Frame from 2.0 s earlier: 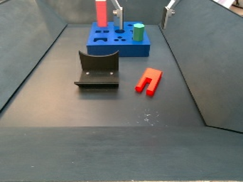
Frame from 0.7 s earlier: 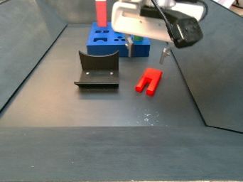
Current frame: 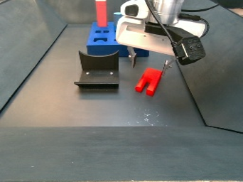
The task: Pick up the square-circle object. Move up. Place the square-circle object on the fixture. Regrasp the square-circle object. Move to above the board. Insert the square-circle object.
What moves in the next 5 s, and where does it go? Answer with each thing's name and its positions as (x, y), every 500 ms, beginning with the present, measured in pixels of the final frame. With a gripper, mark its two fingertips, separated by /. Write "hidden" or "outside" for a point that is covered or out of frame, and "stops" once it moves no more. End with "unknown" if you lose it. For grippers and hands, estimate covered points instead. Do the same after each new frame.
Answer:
red square-circle object: (150, 81) (150, 81) (150, 81) (150, 81) (148, 79) (149, 71) (150, 64) (152, 52) (154, 34) (153, 26) (140, 28)
gripper: (135, 67)/(161, 73) (136, 73)/(161, 79) (140, 73)/(165, 79) (146, 75)/(158, 78) (144, 73)/(156, 76) (144, 73)/(155, 75) (146, 60)/(158, 63) (147, 46)/(160, 49) (150, 26)/(165, 29) (145, 22)/(160, 23) (132, 25)/(146, 25)

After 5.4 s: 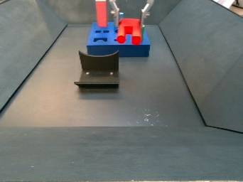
red square-circle object: (129, 30) (116, 27) (105, 25) (100, 25) (99, 33) (100, 56) (99, 64) stops
gripper: (122, 26)/(136, 27) (109, 22)/(124, 23) (98, 18)/(113, 19) (90, 16)/(105, 17) (92, 24)/(106, 23) (92, 48)/(105, 47) (92, 58)/(104, 58) (84, 56)/(111, 55) (80, 37)/(109, 36) (78, 15)/(109, 13) (80, 5)/(111, 3)

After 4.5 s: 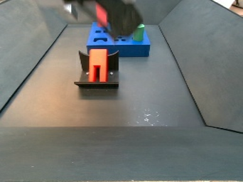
gripper: (78, 15)/(109, 13) (80, 5)/(111, 3) (80, 8)/(111, 4) (79, 9)/(111, 5) (79, 7)/(112, 5) (79, 5)/(113, 4) (80, 9)/(114, 7) (85, 36)/(115, 33) (87, 54)/(115, 51) (86, 62)/(113, 60) (94, 61)/(106, 60)

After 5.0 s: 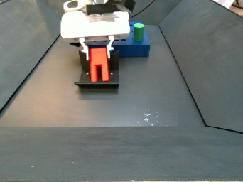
red square-circle object: (99, 64) (101, 41) (104, 14) (108, 2) hidden hidden hidden hidden hidden (133, 0) (131, 0)
gripper: (94, 61)/(106, 60) (96, 37)/(109, 37) (98, 10)/(112, 10) outside outside outside outside outside outside outside outside

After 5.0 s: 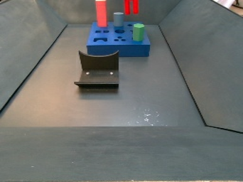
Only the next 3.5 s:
red square-circle object: (131, 0) (132, 7) (132, 10) (134, 12) (134, 13) (134, 14) (140, 19) (145, 25)
blue board with holes: (118, 39) (118, 39) (118, 39) (118, 39) (118, 39) (118, 39) (123, 40) (128, 40)
tall red rectangular peg: (101, 13) (101, 13) (101, 13) (101, 13) (101, 13) (101, 13) (107, 13) (112, 13)
light blue cylinder peg: (118, 19) (118, 19) (118, 19) (118, 19) (118, 19) (118, 19) (124, 20) (129, 19)
green hexagonal peg: (139, 32) (139, 32) (139, 32) (139, 32) (139, 32) (139, 32) (142, 33) (148, 33)
gripper: outside (127, 5)/(135, 4) (127, 9)/(135, 8) (129, 10)/(137, 8) (129, 10)/(137, 9) (129, 12)/(138, 11) (135, 16)/(143, 15) (140, 23)/(148, 22)

